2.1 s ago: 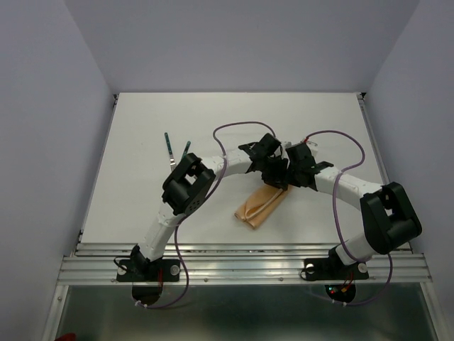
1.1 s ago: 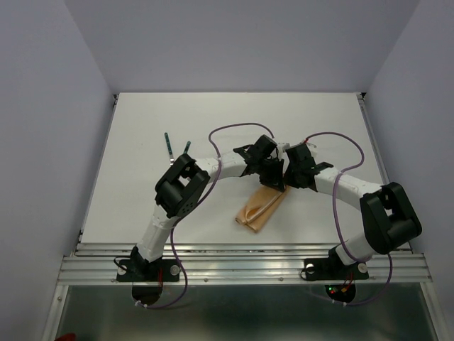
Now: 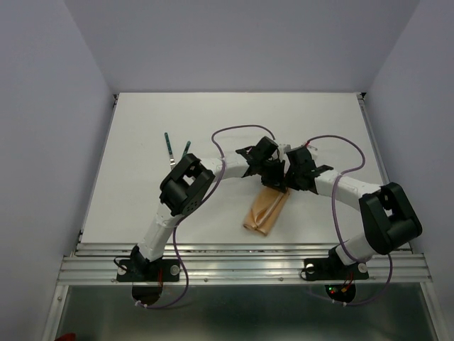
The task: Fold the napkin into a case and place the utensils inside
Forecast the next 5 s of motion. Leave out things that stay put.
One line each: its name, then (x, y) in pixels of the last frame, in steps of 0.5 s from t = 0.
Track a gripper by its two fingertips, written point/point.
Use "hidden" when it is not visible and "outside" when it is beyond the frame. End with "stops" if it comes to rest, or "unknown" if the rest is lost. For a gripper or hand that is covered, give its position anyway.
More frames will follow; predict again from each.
robot's left gripper: (286, 191)/(286, 191) (279, 191)/(283, 191) (274, 191)/(274, 191) (274, 182)/(274, 182) (278, 186)/(278, 186) (284, 189)/(284, 189) (288, 185)/(288, 185) (284, 185)/(284, 185) (280, 190)/(280, 190) (281, 192)/(281, 192) (286, 190)/(286, 190)

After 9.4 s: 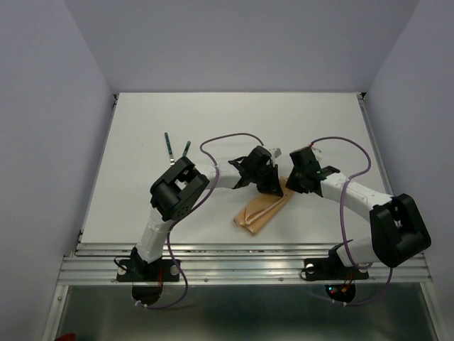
tan folded napkin: (265, 206) (266, 206) (267, 206) (267, 206) (267, 206) (267, 206) (267, 207) (271, 208) (273, 209) (275, 208) (279, 207)
robot's left gripper: (283, 195)/(283, 195) (288, 194)/(288, 194) (280, 191)/(280, 191) (258, 193)/(267, 197) (254, 207)/(265, 217) (254, 212)/(258, 216) (258, 215)/(258, 215) (263, 216)/(263, 216) (266, 216)/(266, 216) (268, 216)/(268, 216) (272, 214)/(272, 214)
robot's right gripper: (289, 186)/(289, 186) (289, 187)/(289, 187) (289, 188)/(289, 188) (289, 188)/(289, 188) (288, 187)/(288, 187) (288, 187)/(288, 187) (288, 187)/(288, 187) (288, 187)/(288, 187) (288, 183)/(297, 186) (291, 194)/(299, 197) (285, 213)/(289, 216)

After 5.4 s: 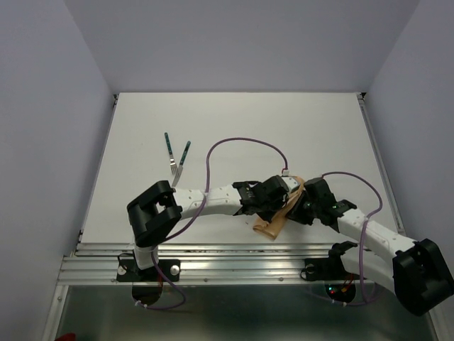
robot's left gripper: (272, 215)/(272, 215) (276, 218)/(276, 218) (278, 220)/(278, 220) (281, 218)/(281, 218) (281, 218)/(281, 218) (273, 213)/(288, 226) (274, 223)/(274, 223) (278, 229)/(278, 229) (280, 229)/(280, 229) (283, 221)/(283, 221) (282, 183)/(282, 183)
robot's right gripper: (285, 216)/(286, 217) (285, 216)/(285, 216) (285, 215)/(286, 216) (285, 206)/(294, 215) (284, 211)/(289, 217) (286, 215)/(286, 215) (285, 214)/(285, 214) (284, 213)/(285, 214) (283, 213)/(287, 216) (283, 217)/(283, 217) (283, 217)/(283, 217)

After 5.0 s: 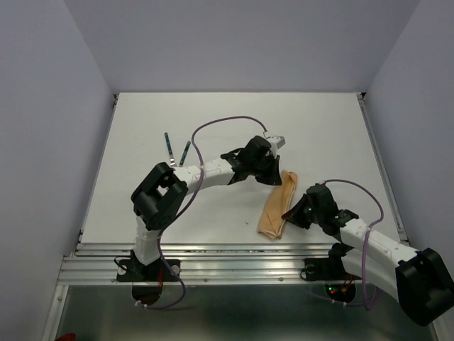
robot's left gripper: (282, 183)/(282, 183) (288, 180)/(288, 180) (288, 180)/(288, 180) (286, 177)/(286, 177) (282, 178)/(282, 178) (284, 181)/(284, 181) (284, 181)/(284, 181) (286, 179)/(286, 179) (287, 186)/(287, 186) (291, 186)/(291, 186) (292, 186)/(292, 186)
robot's right gripper: (283, 217)/(283, 217) (281, 217)/(282, 217) (282, 217)/(282, 217) (282, 217)/(282, 217) (282, 217)/(282, 217) (282, 217)/(282, 217) (282, 216)/(282, 217) (282, 216)/(282, 217) (282, 216)/(282, 217) (282, 216)/(282, 216) (295, 194)/(301, 200)

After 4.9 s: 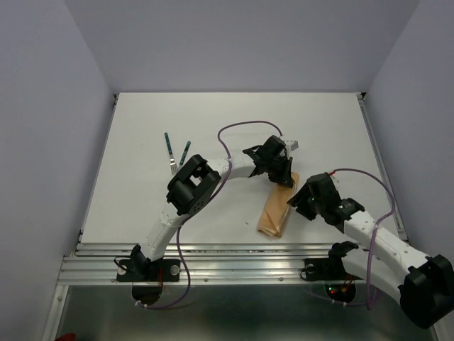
tan folded napkin: (279, 205) (279, 205) (279, 205) (278, 205) (277, 204) (276, 203) (276, 203) (276, 203) (277, 203) (277, 203) (265, 197)
robot's left gripper: (292, 186)/(292, 186) (292, 186)/(292, 186) (292, 186)/(292, 186) (292, 186)/(292, 186) (288, 185)/(288, 185) (274, 180)/(274, 180) (265, 190)/(265, 190) (268, 200)/(268, 200) (271, 198)/(271, 198) (274, 199)/(275, 200) (260, 191)/(266, 194)
robot's right gripper: (289, 201)/(296, 208) (307, 182)/(310, 184) (297, 178)/(299, 179) (293, 178)/(294, 178) (292, 180)/(292, 180) (291, 178)/(291, 178) (293, 171)/(295, 172) (295, 181)/(299, 183) (299, 182)/(305, 186) (294, 208)/(294, 208) (274, 203)/(274, 203)

